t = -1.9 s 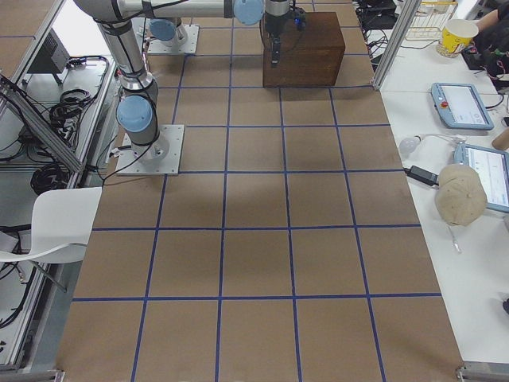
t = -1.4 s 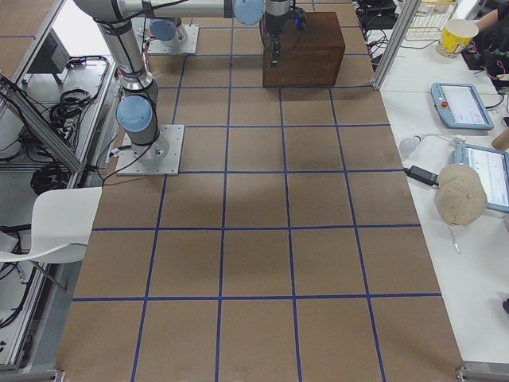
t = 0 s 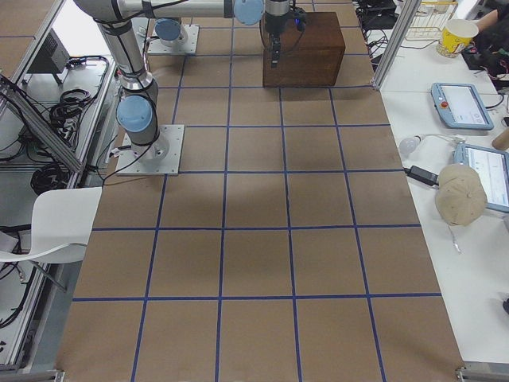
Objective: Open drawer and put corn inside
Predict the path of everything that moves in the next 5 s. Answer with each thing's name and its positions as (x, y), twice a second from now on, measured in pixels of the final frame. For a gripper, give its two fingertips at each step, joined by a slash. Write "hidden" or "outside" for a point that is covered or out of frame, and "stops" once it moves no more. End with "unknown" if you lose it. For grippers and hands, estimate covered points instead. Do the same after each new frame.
robot's left gripper: outside/(277, 1) (278, 3)/(279, 9) (283, 16)/(285, 20) (284, 24)/(287, 28) (285, 27)/(288, 30) (285, 30)/(288, 33) (286, 31)/(289, 33) stops

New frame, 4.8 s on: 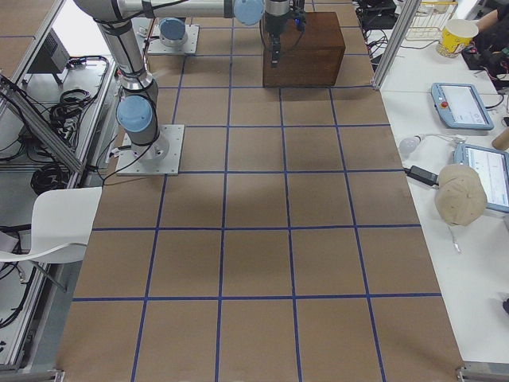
robot's left gripper: (288, 34)/(290, 36) (288, 29)/(290, 31) (287, 25)/(290, 27) (286, 23)/(290, 25) (287, 21)/(290, 23) (283, 10)/(284, 13) (273, 0)/(268, 4) (271, 1)/(260, 2) (273, 9)/(260, 11) (271, 15)/(258, 16) (271, 19)/(259, 20)

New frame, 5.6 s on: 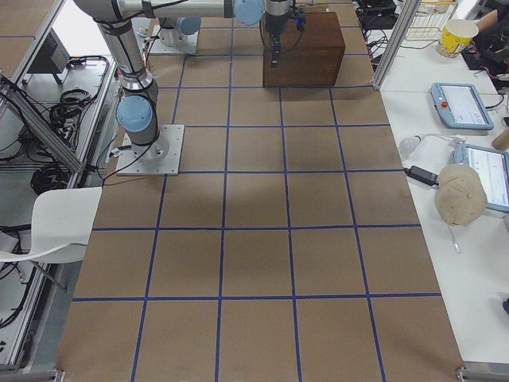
robot's left gripper: (270, 17)/(266, 18) (274, 11)/(270, 11) outside outside (292, 5)/(291, 8) (292, 13)/(292, 16) (290, 19)/(290, 21) (290, 21)/(290, 23) (290, 15)/(291, 23) (290, 9)/(291, 17) outside/(283, 6)

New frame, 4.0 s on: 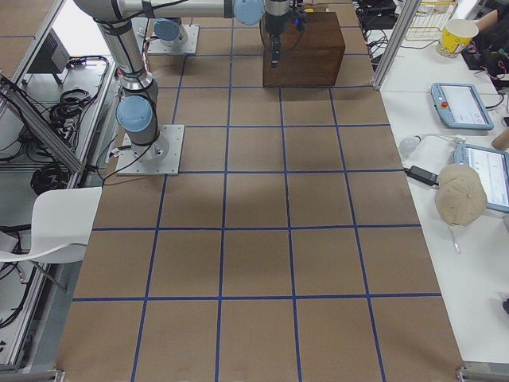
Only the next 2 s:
robot's left gripper: (290, 15)/(291, 23) (290, 9)/(291, 18) outside/(284, 7) outside outside

